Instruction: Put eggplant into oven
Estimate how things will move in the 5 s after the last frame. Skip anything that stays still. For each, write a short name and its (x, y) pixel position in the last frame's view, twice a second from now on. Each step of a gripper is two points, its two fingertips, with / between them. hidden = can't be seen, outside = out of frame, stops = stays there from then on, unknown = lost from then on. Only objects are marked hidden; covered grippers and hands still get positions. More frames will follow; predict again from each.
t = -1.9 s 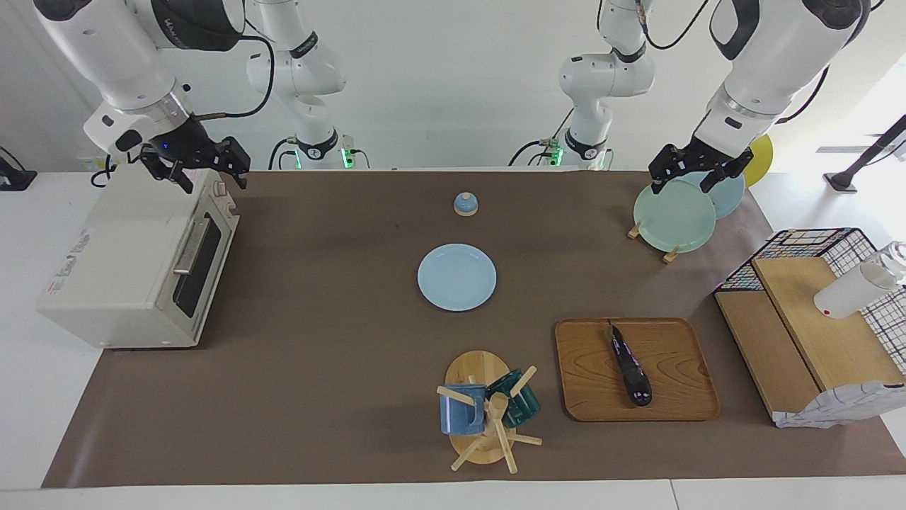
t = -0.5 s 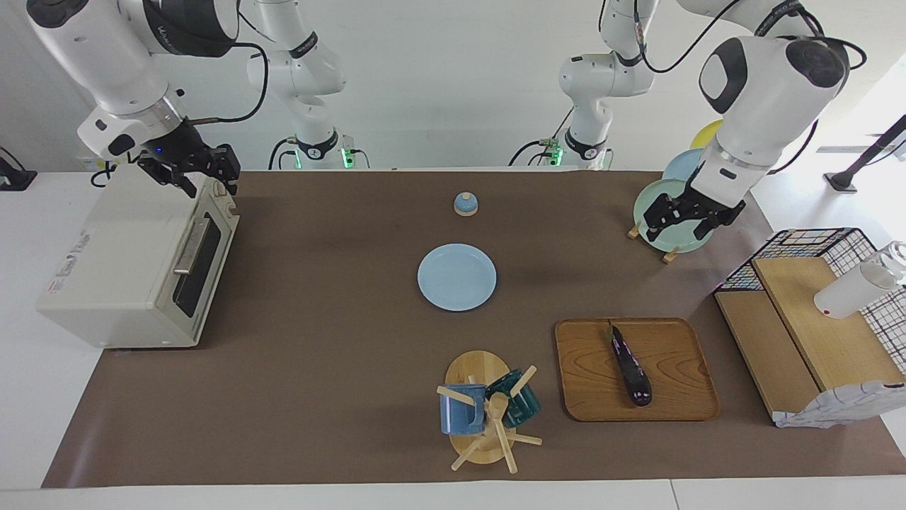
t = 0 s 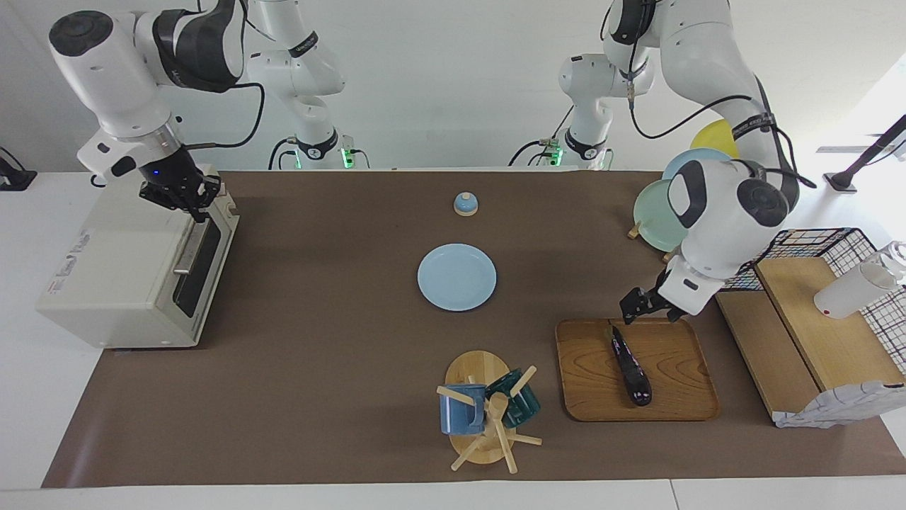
dark purple eggplant: (631, 368) (631, 368) (631, 368) (631, 368) (630, 332) (565, 258) (527, 256) (493, 263) (460, 269) stops
oven door with glass window: (201, 262) (201, 262) (201, 262) (201, 262) (207, 266) (232, 280) (239, 283) (242, 285) stops
robot's left gripper: (631, 321)/(672, 318) (619, 371)/(661, 369) (619, 381)/(660, 379) (627, 383)/(649, 382) (625, 358)/(645, 356) (564, 270)/(584, 268) (475, 261)/(494, 261) (452, 273)/(470, 274) (451, 280)/(468, 281) (454, 279)/(490, 280) (540, 268)/(580, 266)
robot's right gripper: (200, 219)/(201, 219) (200, 234)/(200, 234) (194, 235)/(194, 235) (198, 240)/(198, 240) (222, 246)/(223, 246) (269, 275)/(270, 275) (286, 291)/(286, 291) (294, 294)/(294, 294) (307, 293)/(324, 291) (289, 284)/(328, 278) (343, 269)/(385, 264)

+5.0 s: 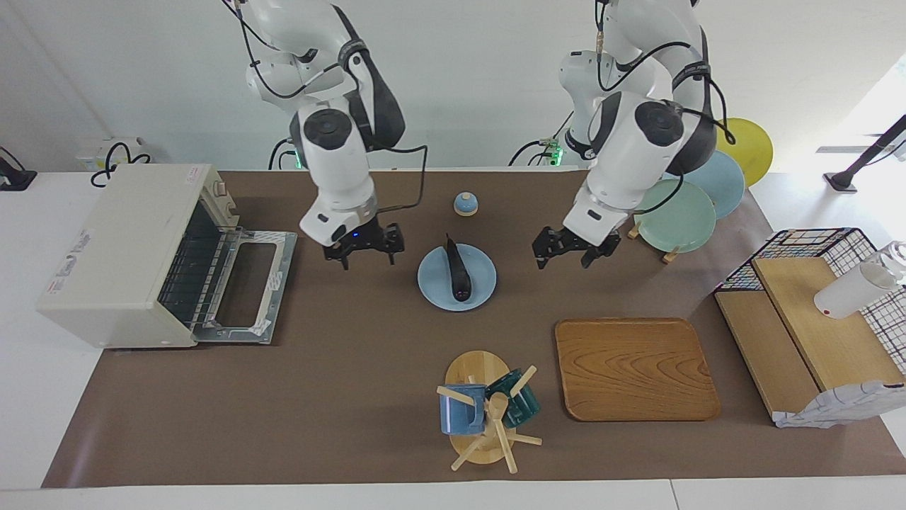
dark purple eggplant: (459, 273) (459, 273) (459, 273) (459, 273) (453, 271) (360, 276) (255, 281) (207, 279) (196, 272) (211, 266) (211, 266)
light blue plate: (457, 276) (457, 276) (457, 276) (458, 276) (449, 276) (359, 276) (256, 277) (214, 275) (195, 273) stops
robot's left gripper: (544, 268)/(584, 266) (621, 244)/(664, 240) (633, 215)/(677, 212) (634, 212)/(679, 210) stops
robot's right gripper: (348, 267)/(390, 262) (470, 256)/(510, 255) (493, 270)/(519, 268) (488, 273)/(501, 271) (484, 271)/(485, 271) (413, 274)/(414, 274) (291, 258)/(293, 258) (237, 263)/(239, 263) (234, 262)/(243, 261) (246, 263)/(262, 261) (300, 285)/(301, 285)

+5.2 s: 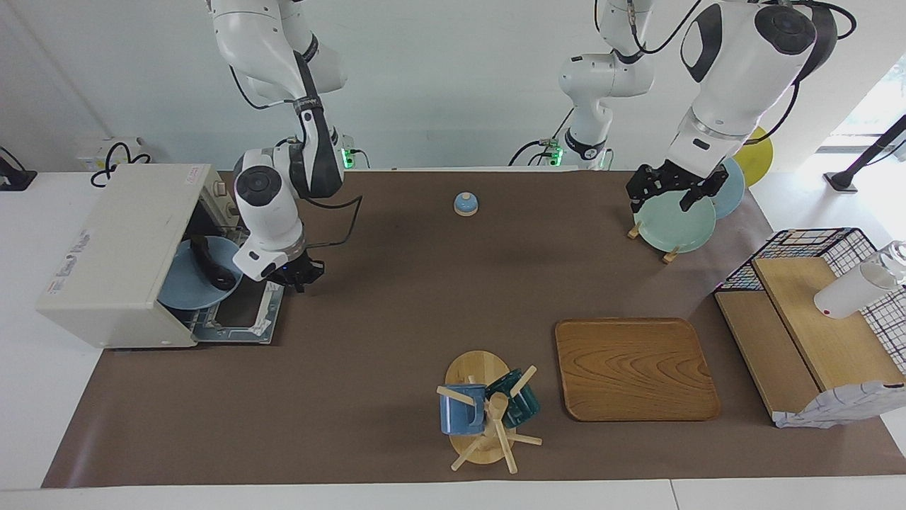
light blue plate: (198, 273) (198, 273) (196, 272) (187, 271) (166, 271) stops
oven door with glass window: (246, 286) (246, 286) (243, 284) (230, 278) (202, 264) stops
robot's right gripper: (300, 290)/(301, 290) (294, 288)/(294, 288) (288, 288)/(289, 288) (269, 277)/(269, 277) (200, 254)/(200, 254) (206, 226)/(214, 224) (186, 210)/(217, 207) (178, 205)/(230, 202) stops

